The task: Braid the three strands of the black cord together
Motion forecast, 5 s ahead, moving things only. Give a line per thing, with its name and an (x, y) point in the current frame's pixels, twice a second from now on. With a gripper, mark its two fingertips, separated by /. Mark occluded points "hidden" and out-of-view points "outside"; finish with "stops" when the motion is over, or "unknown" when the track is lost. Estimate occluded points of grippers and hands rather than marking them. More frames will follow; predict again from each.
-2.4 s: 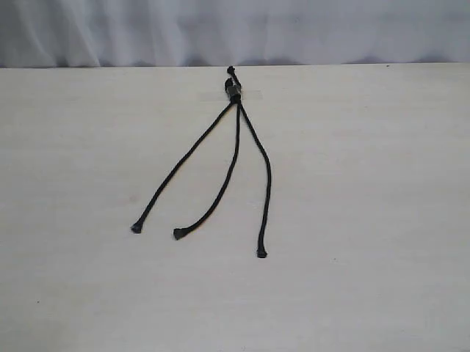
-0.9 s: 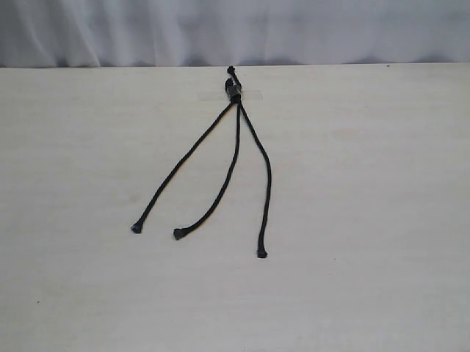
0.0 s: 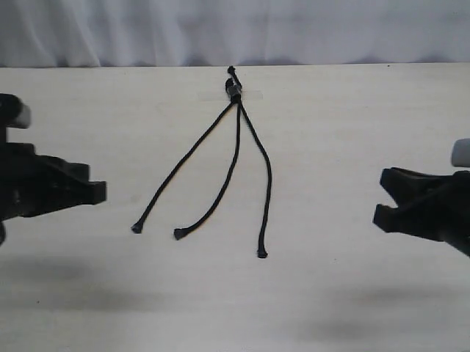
black three-strand cord: (221, 164) (221, 164) (221, 164) (222, 164) (220, 164) (219, 164) (219, 164) (217, 161) (210, 154) stops
robot's left gripper: (84, 174)/(84, 174) (187, 203)/(203, 212) (185, 213)/(201, 222) (193, 222)/(200, 226) (189, 209)/(189, 209) (169, 188)/(170, 188) (183, 216)/(201, 229) (179, 183)/(180, 184) (130, 177)/(135, 179) (118, 168)/(146, 179) (37, 68)/(76, 78)
robot's right gripper: (388, 176)/(391, 176) (363, 185)/(366, 185) (363, 185)/(365, 185) (362, 184)/(365, 184) (362, 184)/(365, 184) (362, 183)/(365, 182) (362, 183)/(365, 182) (362, 183)/(365, 182) (362, 169)/(365, 168) (370, 165)/(373, 165) (256, 156)/(282, 148)

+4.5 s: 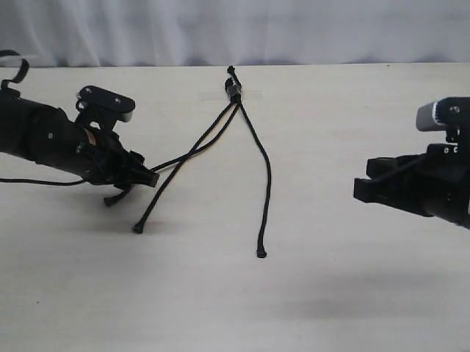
black three-strand cord: (210, 157) (210, 157) (210, 157) (210, 157) (212, 157) (216, 156) (222, 155) (229, 153) (244, 154) (250, 155) (251, 155)
robot's left gripper: (118, 168)/(146, 179) (37, 68)/(76, 78) outside outside outside outside outside outside outside outside (4, 99)/(32, 102)
robot's right gripper: (370, 165)/(373, 165) (256, 156)/(282, 148) (155, 189)/(182, 179) (150, 191)/(177, 182) (135, 206)/(161, 196) (161, 209)/(165, 207) (210, 175)/(212, 173) (286, 176)/(288, 174) (324, 178)/(327, 177) (337, 186)/(342, 185) (334, 160)/(359, 155)

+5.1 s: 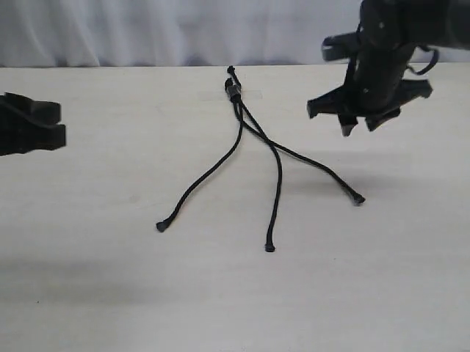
black three-strand cord: (251, 155) (251, 155) (249, 154) (244, 153) (239, 152) (232, 150) (225, 150) (223, 158) stops
robot's left gripper: (30, 108)/(60, 113) (233, 175)/(255, 192) (269, 209)/(288, 227) (274, 229)/(278, 232) (247, 200)/(248, 201) (185, 161)/(186, 162) (153, 161)/(154, 161) (143, 174)/(163, 186) (116, 69)/(144, 82) (57, 51)/(68, 56) (14, 57)/(14, 57)
robot's right gripper: (343, 135)/(370, 130) (376, 115)/(380, 116) (382, 180)/(385, 180) (382, 180)/(385, 180) (382, 180)/(385, 180) (382, 180)/(385, 180) (382, 180)/(385, 180) (382, 180)/(385, 180) (364, 153)/(367, 153) (243, 150)/(246, 149) (173, 179)/(198, 172)

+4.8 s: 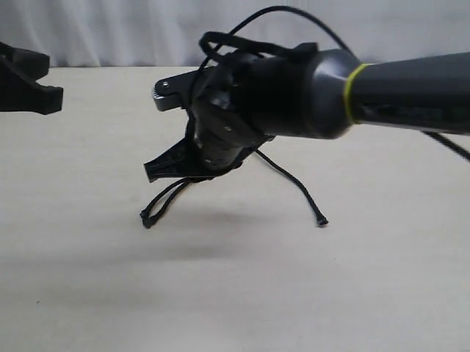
black three-strand cord: (223, 158) (223, 158) (223, 158) (233, 160) (243, 158) (253, 153) (258, 157) (239, 163) (234, 164) stops
robot's left gripper: (42, 63)/(42, 63) (13, 57)/(13, 57) (13, 57)/(13, 57) (13, 57)/(13, 57) (12, 57)/(13, 57) (12, 57)/(13, 57) (13, 58)/(13, 58) (13, 58)/(13, 58) (13, 58)/(13, 58) (13, 58)/(13, 58) outside
robot's right gripper: (194, 172)/(213, 165) (163, 190)/(188, 183) (158, 198)/(182, 191) (181, 210)/(196, 204) (245, 191)/(247, 189) (292, 154)/(294, 152) (317, 177)/(319, 175) (258, 220)/(259, 218) (275, 201)/(279, 196) (266, 188)/(295, 160) (283, 37)/(287, 35)

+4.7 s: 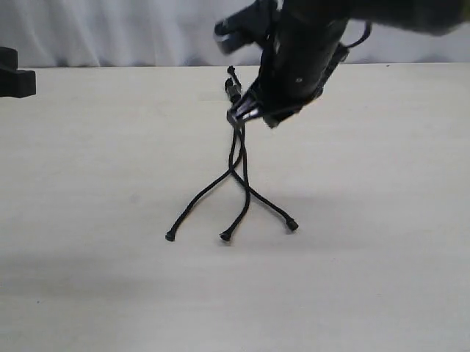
robot's left gripper: (13, 58)/(13, 58) outside outside outside outside stops
robot's right gripper: (268, 125)/(286, 114) (297, 30)/(301, 28) (316, 79)/(319, 78) (316, 77)/(319, 76) (316, 77)/(319, 75) (315, 77)/(319, 76) (315, 77)/(319, 75) (317, 72)/(321, 71) (391, 181)/(394, 179) (421, 247)/(424, 245) outside

